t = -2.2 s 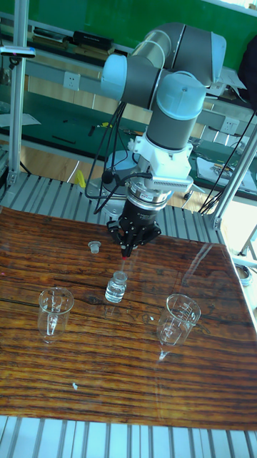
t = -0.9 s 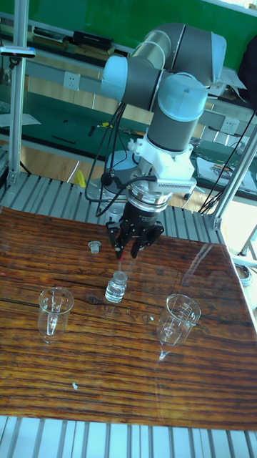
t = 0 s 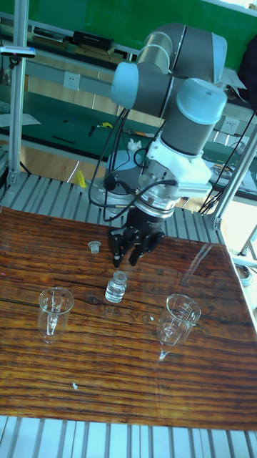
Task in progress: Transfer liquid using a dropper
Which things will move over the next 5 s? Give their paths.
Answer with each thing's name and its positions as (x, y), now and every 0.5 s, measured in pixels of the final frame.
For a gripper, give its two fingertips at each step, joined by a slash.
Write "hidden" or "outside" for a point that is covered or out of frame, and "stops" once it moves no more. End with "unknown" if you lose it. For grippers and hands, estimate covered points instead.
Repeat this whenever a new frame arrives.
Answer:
black two-finger gripper: (116, 266)/(132, 265) (118, 269)/(132, 266) (121, 272)/(132, 267) (121, 274)/(130, 268) (118, 275)/(124, 268) (117, 275)/(122, 268) (117, 275)/(122, 268) (116, 275)/(120, 268) (114, 275)/(119, 269) (114, 275)/(118, 269) (113, 273)/(116, 270)

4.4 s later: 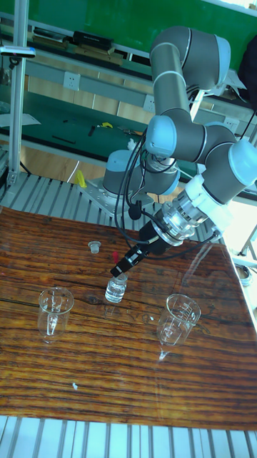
glass dropper with red bulb: (117, 274) (118, 273) (118, 272) (118, 266) (117, 258) (116, 250) (112, 242) (103, 237) (91, 233) (80, 235) (73, 246)
black two-finger gripper: (114, 275)/(118, 269) (113, 273)/(116, 270) (113, 271)/(115, 269) (113, 265)/(115, 263) (112, 257)/(115, 255) (112, 248)/(114, 246) (108, 240)/(110, 238) (99, 234)/(101, 233) (86, 230)/(89, 229) (76, 233)/(79, 231) (68, 245)/(70, 243)

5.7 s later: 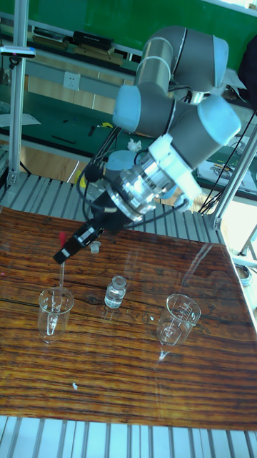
glass dropper with red bulb: (62, 262) (52, 270) (49, 276) (52, 280) (55, 285) (56, 290) (56, 294) (55, 296) stops
black two-finger gripper: (57, 261)/(59, 259) (47, 268)/(49, 266) (44, 273)/(47, 271) (47, 278)/(50, 275) (50, 282)/(52, 280) (52, 287)/(54, 285) (51, 293)/(54, 290) (50, 295)/(53, 293) (49, 297)/(51, 295) stops

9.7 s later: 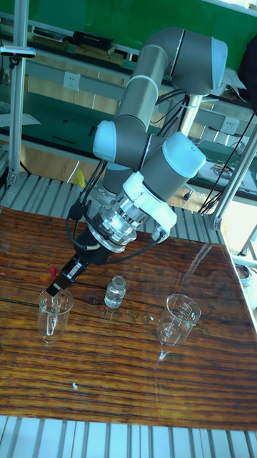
glass dropper with red bulb: (55, 295) (54, 295) (54, 295) (53, 296) (51, 298) stops
black two-finger gripper: (49, 294)/(52, 291) (49, 294)/(52, 291) (49, 294)/(51, 291) (49, 294)/(53, 290) (49, 294)/(54, 287) (49, 294)/(56, 285) (51, 290)/(59, 281) (52, 283)/(62, 276) (52, 275)/(64, 270) (52, 271)/(65, 267) (52, 270)/(65, 267)

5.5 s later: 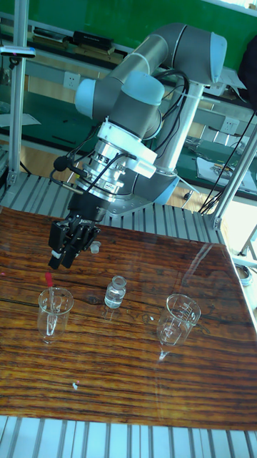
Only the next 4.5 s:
black two-finger gripper: (53, 268)/(66, 266) (52, 267)/(65, 266) (56, 267)/(71, 265) (63, 267)/(79, 264) (69, 267)/(88, 263) (62, 270)/(80, 266) (55, 272)/(73, 269) (47, 275)/(66, 272) (42, 277)/(61, 273) (39, 278)/(57, 274)

